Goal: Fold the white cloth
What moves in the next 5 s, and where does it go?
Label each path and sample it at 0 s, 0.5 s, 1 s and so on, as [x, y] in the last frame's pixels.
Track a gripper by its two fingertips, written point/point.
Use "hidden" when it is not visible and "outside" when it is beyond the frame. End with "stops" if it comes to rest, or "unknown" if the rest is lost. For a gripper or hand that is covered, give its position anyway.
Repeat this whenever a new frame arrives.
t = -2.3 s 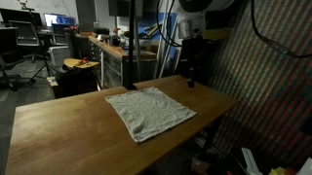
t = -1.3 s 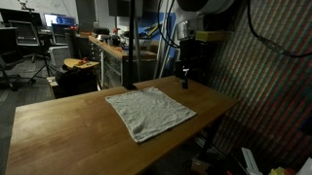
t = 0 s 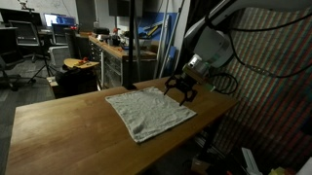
white cloth: [147, 112] [147, 112] [147, 112] [147, 112] [145, 113] [143, 113] [141, 113] [138, 112] [133, 111] [128, 109] [124, 109]
gripper: [180, 106]/[165, 96] [186, 107]/[173, 99] [192, 109]/[178, 103] [201, 113]/[188, 108] [179, 116]/[174, 113] [173, 115]/[172, 115] [173, 105]/[173, 105] [154, 97]/[154, 97] [130, 94]/[129, 93] [116, 87]/[115, 86] [116, 89]/[110, 85]

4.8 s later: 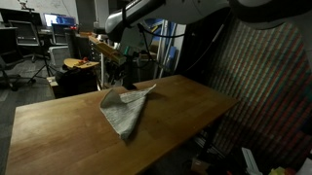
white cloth: [124, 108] [124, 110] [124, 110] [124, 110] [124, 110] [124, 110] [124, 110] [124, 109] [124, 107] [126, 104] [126, 101]
gripper: [113, 85]/[110, 82] [122, 95]/[110, 91] [129, 99]/[107, 99] [138, 110]/[117, 112] [145, 122]/[124, 124] [137, 132]/[114, 132] [132, 134]/[112, 132] [125, 137]/[117, 136] [127, 132]/[125, 132] [133, 111]/[131, 111] [125, 91]/[124, 91]

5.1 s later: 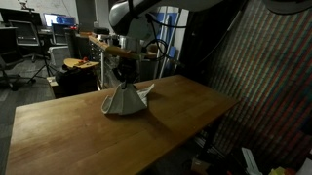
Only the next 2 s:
gripper: [125, 90]/[124, 89] [132, 80]/[131, 79] [135, 73]/[129, 69] [141, 69]/[125, 63] [151, 73]/[129, 69]

